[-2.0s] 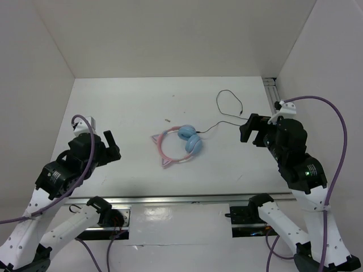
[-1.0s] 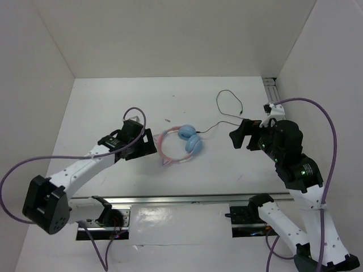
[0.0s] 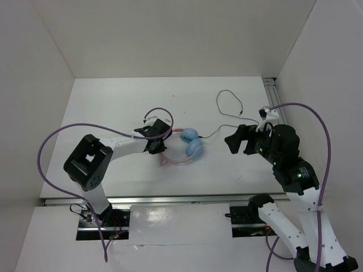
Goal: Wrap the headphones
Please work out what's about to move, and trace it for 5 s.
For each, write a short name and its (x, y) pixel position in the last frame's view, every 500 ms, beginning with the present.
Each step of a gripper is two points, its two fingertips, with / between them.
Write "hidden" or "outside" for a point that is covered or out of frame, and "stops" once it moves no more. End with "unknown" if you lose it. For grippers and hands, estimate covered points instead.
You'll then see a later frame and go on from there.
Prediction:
pink and blue cat-ear headphones: (179, 146) (161, 140) (140, 129) (136, 129) (134, 131) (135, 137) (166, 160) (176, 173) (170, 175) (171, 178) (170, 168)
thin black headphone cable: (230, 114) (223, 118) (206, 115) (199, 117) (197, 119) (198, 120) (204, 127) (203, 136) (198, 139) (196, 142) (196, 138)
robot's left gripper: (158, 151)/(160, 150) (136, 143)/(138, 143) (109, 131)/(112, 130) (104, 132)/(107, 131) (102, 133)/(105, 132) (103, 136)/(106, 135) (146, 148)/(149, 149) (158, 156)/(160, 158) (153, 154)/(155, 156) (156, 154)/(157, 156) (152, 147)/(154, 148)
robot's right gripper: (225, 138)/(244, 136) (211, 148)/(224, 143) (198, 141)/(208, 131) (178, 141)/(189, 132) (176, 133)/(178, 131) (184, 132)/(184, 132) (187, 126)/(187, 126) (185, 142)/(185, 142) (176, 147)/(177, 146) (166, 150)/(170, 142) (163, 144)/(168, 137)

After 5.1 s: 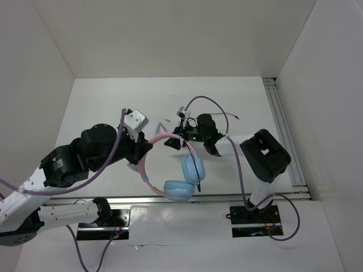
pink and blue cat-ear headphones: (170, 167) (165, 152) (160, 147) (155, 143) (148, 137) (143, 123) (143, 110) (143, 102) (142, 112) (137, 112) (148, 121)
thin black headphone cable: (196, 138) (193, 132) (191, 131) (187, 129) (178, 125) (162, 120) (155, 120) (150, 120) (153, 123) (151, 121) (161, 126)
robot's left gripper: (151, 143)/(153, 145) (140, 134)/(142, 135) (134, 131)/(137, 132) (129, 129)/(131, 130) (118, 124)/(120, 125) (112, 123)/(114, 122) (115, 110)/(117, 109) (116, 108)/(119, 107) (117, 115)/(119, 114) (107, 117)/(109, 116) (124, 120)/(126, 120)
robot's right gripper: (164, 143)/(168, 137) (165, 142)/(170, 133) (175, 147)/(183, 135) (172, 140)/(181, 129) (175, 127)/(175, 127) (173, 133)/(173, 133) (171, 143)/(171, 143) (169, 143)/(169, 143) (170, 129)/(170, 129) (173, 137)/(173, 137) (172, 125)/(172, 125)

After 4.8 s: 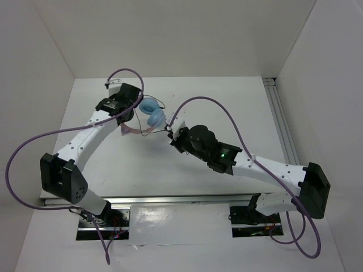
pink and blue cat-ear headphones: (143, 116) (157, 133) (169, 139) (174, 141) (172, 142) (168, 147) (164, 141) (160, 133) (157, 131) (156, 130) (151, 122)
thin black headphone cable: (153, 124) (178, 130) (184, 135) (187, 138) (185, 139) (178, 141) (171, 136) (165, 129) (161, 127) (160, 126) (156, 121)
robot's left gripper: (116, 117)/(119, 117) (132, 127)/(135, 127) (152, 131)/(154, 132) (153, 128)/(155, 129) (151, 128)/(153, 129) (148, 131)/(150, 132) (141, 129)/(144, 130) (133, 125)/(136, 125) (130, 125)/(132, 125) (130, 125)/(133, 125) (122, 120)/(125, 120)
robot's right gripper: (169, 134)/(169, 134) (182, 110)/(182, 110) (180, 106)/(180, 106) (185, 107)/(185, 107) (178, 111)/(178, 111) (174, 110)/(178, 104) (170, 118)/(173, 111) (175, 130)/(179, 123) (164, 141)/(168, 132) (163, 136)/(165, 133) (167, 138)/(167, 138)

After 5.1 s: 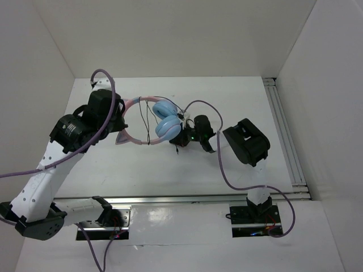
pink and blue cat-ear headphones: (150, 121) (142, 106) (150, 120) (161, 135) (169, 149) (169, 165) (170, 169) (166, 170) (164, 161) (163, 160) (161, 161)
thin black headphone cable: (155, 120) (149, 118) (155, 125) (166, 136) (175, 149) (174, 162) (174, 165) (170, 165) (170, 157) (167, 155) (162, 156)
robot's left gripper: (120, 119)/(123, 119) (113, 108)/(116, 107) (120, 117)/(123, 116) (135, 128)/(138, 128) (151, 136)/(153, 137) (154, 146)/(155, 147) (157, 147)/(159, 149) (154, 150)/(156, 152) (151, 139)/(152, 141) (146, 138)/(148, 140) (144, 140)/(146, 142)
robot's right gripper: (169, 141)/(169, 141) (164, 146)/(164, 146) (168, 142)/(168, 142) (177, 133)/(177, 133) (181, 131)/(181, 131) (175, 142)/(175, 142) (177, 140)/(177, 140) (182, 136)/(182, 136) (186, 135)/(186, 134) (188, 133)/(193, 126) (195, 129)/(211, 117)

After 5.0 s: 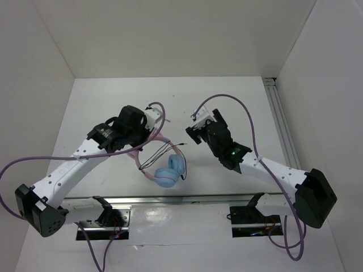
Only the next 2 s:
pink and blue cat-ear headphones: (161, 162) (177, 138) (178, 132) stops
thin black headphone cable: (162, 156) (178, 135) (178, 128) stops
robot's left gripper: (144, 140)/(146, 141) (158, 127)/(160, 128) (156, 125)/(165, 126) (142, 109)/(160, 106) (105, 132)/(125, 134)
robot's right gripper: (196, 128)/(213, 116) (201, 111)/(223, 106) (202, 118)/(222, 112) (206, 121)/(227, 118) (229, 133)/(250, 130)

